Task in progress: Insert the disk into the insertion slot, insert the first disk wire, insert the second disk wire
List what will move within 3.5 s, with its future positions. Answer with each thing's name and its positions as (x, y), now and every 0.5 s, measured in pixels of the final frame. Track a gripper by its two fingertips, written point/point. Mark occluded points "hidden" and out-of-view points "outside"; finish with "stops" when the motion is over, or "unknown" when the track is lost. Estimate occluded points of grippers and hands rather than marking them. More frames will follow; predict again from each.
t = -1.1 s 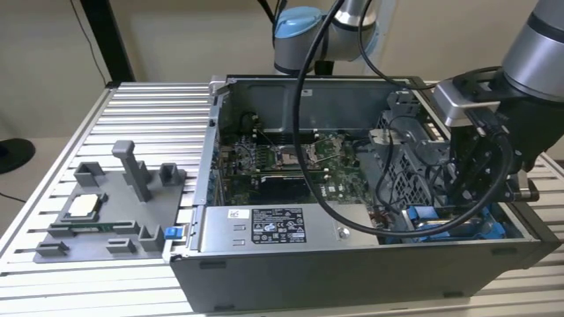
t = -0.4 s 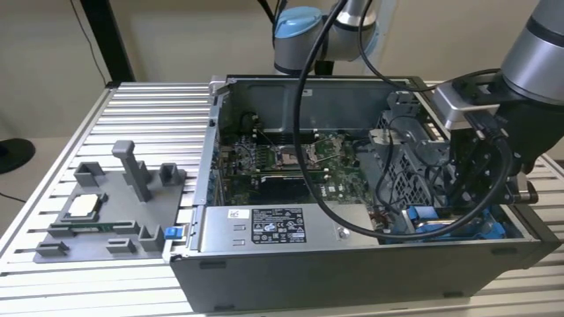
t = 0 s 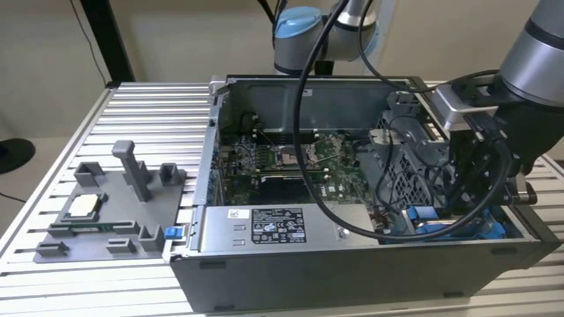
gripper: (455, 200)/(455, 200) (454, 200)/(454, 200) (454, 201)/(454, 201) (453, 202)/(453, 202) (451, 204)/(451, 204) (440, 176)/(470, 228) (440, 176)/(470, 228) (445, 169)/(476, 222)

